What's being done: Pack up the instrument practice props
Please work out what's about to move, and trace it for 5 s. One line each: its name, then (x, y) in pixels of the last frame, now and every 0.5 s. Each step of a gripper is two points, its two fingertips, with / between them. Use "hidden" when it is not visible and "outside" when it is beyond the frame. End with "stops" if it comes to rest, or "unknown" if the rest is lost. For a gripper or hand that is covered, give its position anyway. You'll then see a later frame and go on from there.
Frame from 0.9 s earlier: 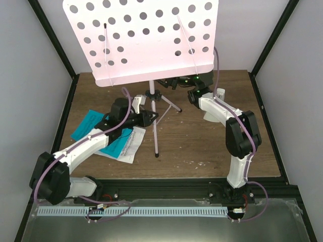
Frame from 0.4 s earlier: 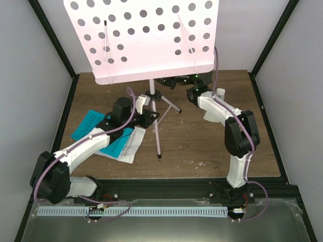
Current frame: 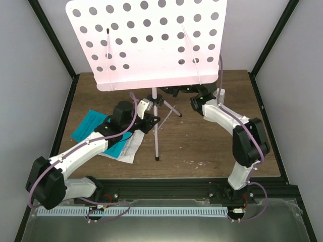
pink perforated music stand: (150, 68) (158, 71) (160, 73) (162, 74) (164, 75) (158, 72) (149, 68) (152, 70) (153, 71) (155, 74) (159, 76)
robot's left gripper: (157, 117)/(159, 118) (159, 119)/(160, 120) (160, 119)/(161, 120) (161, 119)/(162, 120) (162, 119)/(163, 120) (163, 120)/(164, 122) (160, 117)/(161, 118) (159, 118)/(161, 120) (159, 119)/(160, 120) (154, 112)/(161, 119) (155, 105)/(165, 115)
robot's right gripper: (151, 81)/(151, 78) (156, 86)/(156, 82) (156, 89)/(157, 85) (157, 90)/(159, 86) (159, 92)/(160, 87) (160, 92)/(162, 88) (159, 99)/(162, 90) (156, 96)/(160, 86) (152, 91)/(154, 83) (152, 91)/(154, 87) (155, 93)/(156, 89)

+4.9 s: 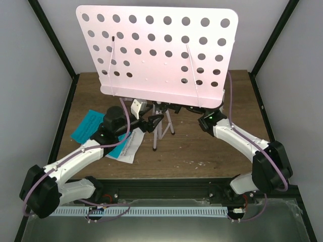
pink perforated music stand: (158, 76) (165, 76) (173, 78) (181, 77) (185, 73) (181, 69) (173, 90) (169, 101) (161, 110) (154, 120) (158, 115)
robot's left gripper: (153, 106)/(164, 116) (162, 105)/(170, 115) (167, 106)/(176, 117) (175, 109)/(183, 120) (179, 109)/(186, 116) (169, 113)/(176, 118) (158, 134)/(163, 136) (156, 136)/(162, 138) (155, 140)/(161, 141) (146, 145)/(153, 145) (150, 138)/(156, 138)
robot's right gripper: (155, 93)/(156, 89) (159, 93)/(160, 89) (164, 98)/(165, 93) (169, 100)/(171, 96) (173, 97)/(176, 93) (167, 88)/(169, 86) (164, 104)/(167, 104) (163, 108)/(165, 109) (164, 113)/(168, 114) (165, 112)/(172, 111) (168, 110)/(178, 104)

